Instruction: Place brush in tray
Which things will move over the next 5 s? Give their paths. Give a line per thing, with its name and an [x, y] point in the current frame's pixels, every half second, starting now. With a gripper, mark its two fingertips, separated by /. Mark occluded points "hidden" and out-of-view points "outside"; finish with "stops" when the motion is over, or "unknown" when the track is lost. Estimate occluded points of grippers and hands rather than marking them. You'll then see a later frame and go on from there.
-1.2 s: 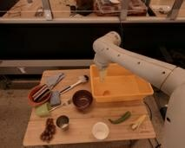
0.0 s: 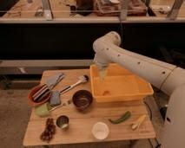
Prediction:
robot's right gripper: [101, 80]/[95, 63] [101, 80]/[95, 63] [101, 80]/[95, 63] [93, 79]/[85, 63] [81, 79]/[73, 64] [81, 84]/[73, 71] [81, 86]/[73, 74] [83, 87]/[74, 75] [85, 86]/[76, 75] [84, 83]/[79, 77] [81, 80]/[81, 79]

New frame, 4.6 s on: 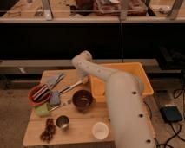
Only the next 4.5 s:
white and black dish brush: [74, 85] [75, 82] [76, 79] [77, 70] [82, 65] [96, 67] [111, 72] [121, 76] [120, 80] [120, 84]
robot's right gripper: [83, 82]/[80, 77] [81, 80]/[80, 79] [83, 72]/[82, 71] [87, 62]/[86, 61] [90, 56]/[90, 55] [105, 61]/[105, 60] [122, 69]/[122, 68] [132, 76]/[132, 71] [128, 82]/[128, 69] [126, 84]/[127, 69]

